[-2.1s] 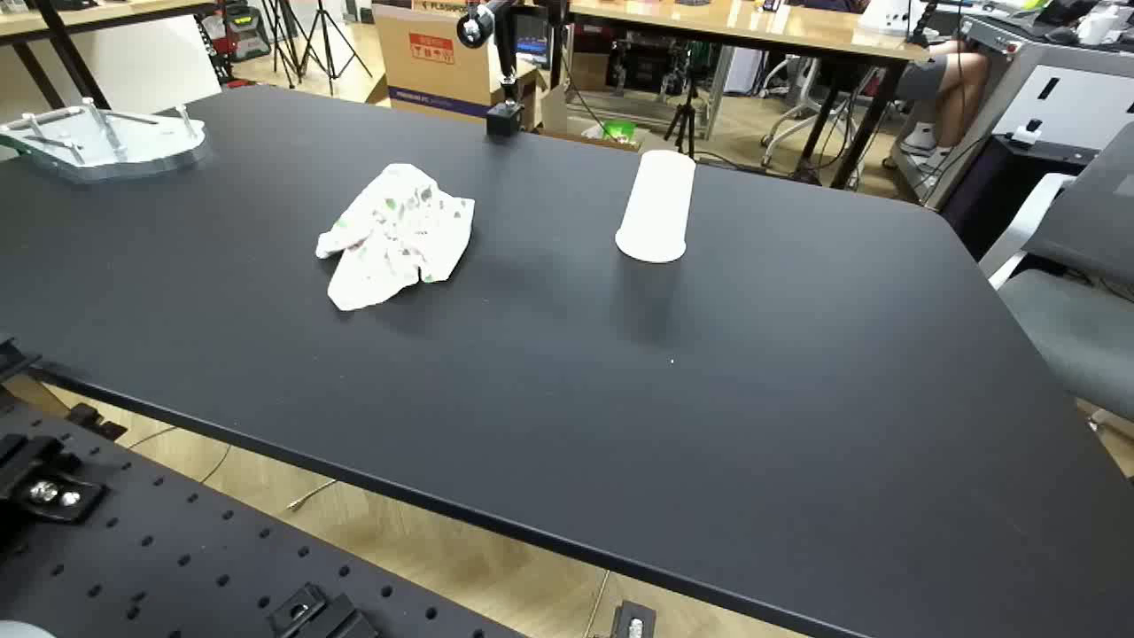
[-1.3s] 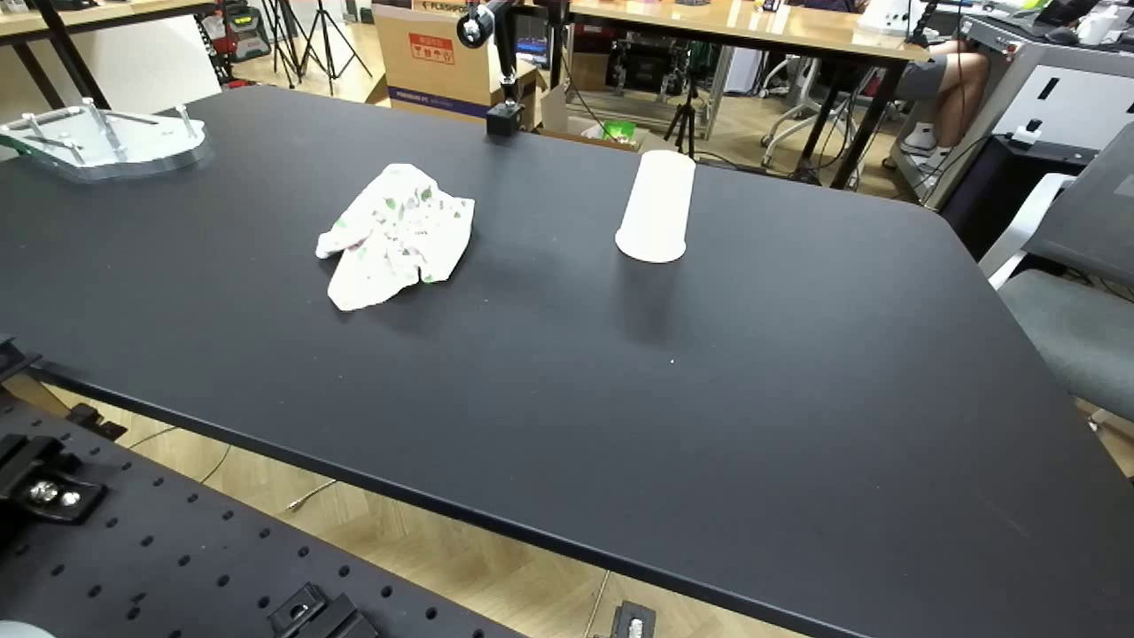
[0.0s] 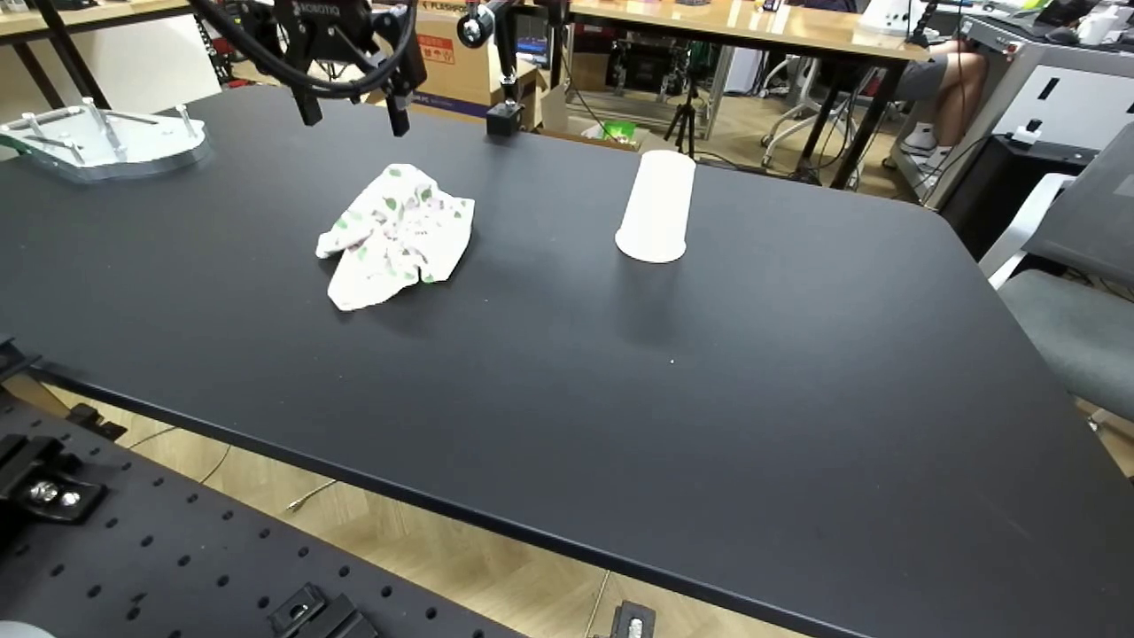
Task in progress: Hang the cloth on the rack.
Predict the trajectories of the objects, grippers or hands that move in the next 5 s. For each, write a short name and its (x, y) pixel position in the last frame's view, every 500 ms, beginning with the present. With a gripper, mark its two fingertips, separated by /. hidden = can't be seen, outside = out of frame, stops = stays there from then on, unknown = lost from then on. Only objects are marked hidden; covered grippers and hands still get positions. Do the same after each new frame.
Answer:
white floral cloth: (397, 236) (397, 236) (397, 239) (392, 230) (369, 202) (403, 90) (442, 13) (471, 4) (492, 4) (517, 5) (508, 22)
gripper: (400, 133)/(319, 124) (404, 181)/(329, 173) (396, 199)/(352, 193) (384, 181)/(379, 180) (360, 127)/(357, 126) outside outside outside outside outside outside

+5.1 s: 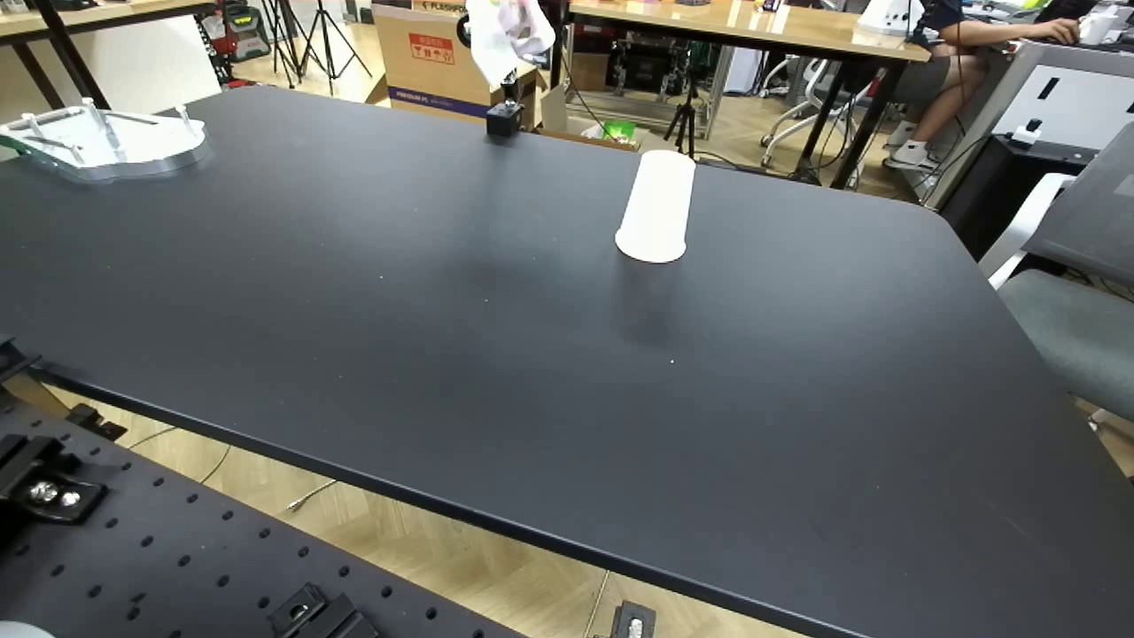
white floral cloth: (507, 25) (508, 26) (509, 28) (496, 86) (470, 229) stops
gripper: outside outside outside outside outside outside (438, 76)/(348, 76) (439, 74)/(351, 74) (452, 139)/(369, 141) (481, 199)/(403, 202) (472, 215)/(397, 215)

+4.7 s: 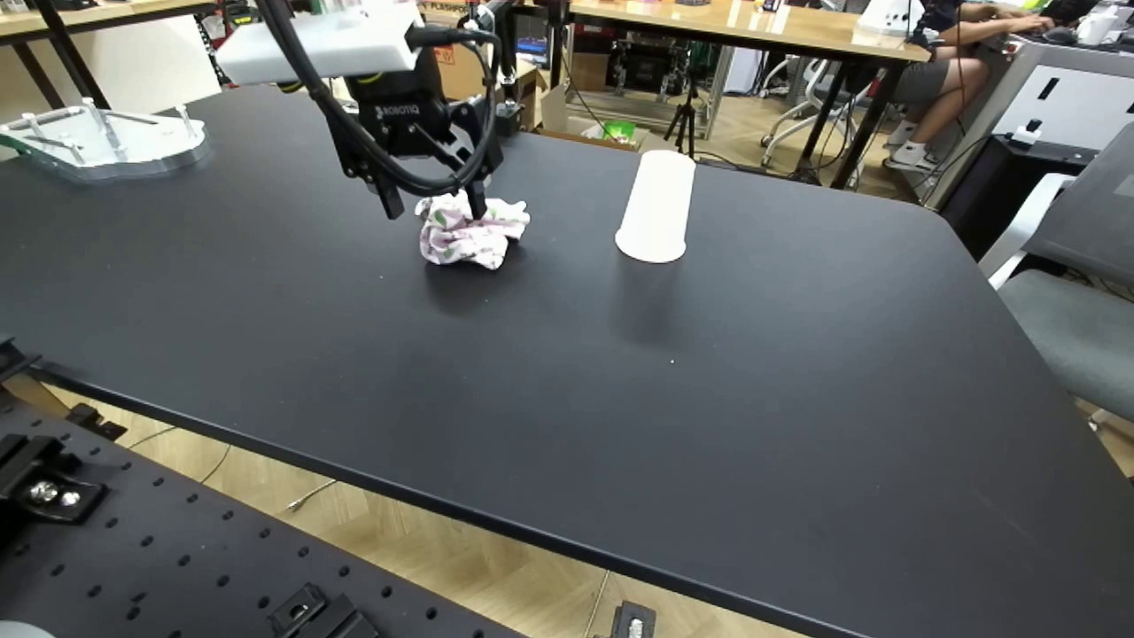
white floral cloth: (470, 229) (470, 229) (469, 228) (464, 223) (431, 162) (422, 72) (439, 13) (463, 5) (464, 9) (468, 16) (480, 27)
gripper: (479, 214)/(402, 215) (474, 210)/(403, 208) (462, 213)/(423, 210) (440, 203)/(438, 203) (414, 142)/(411, 141) outside outside outside outside outside outside

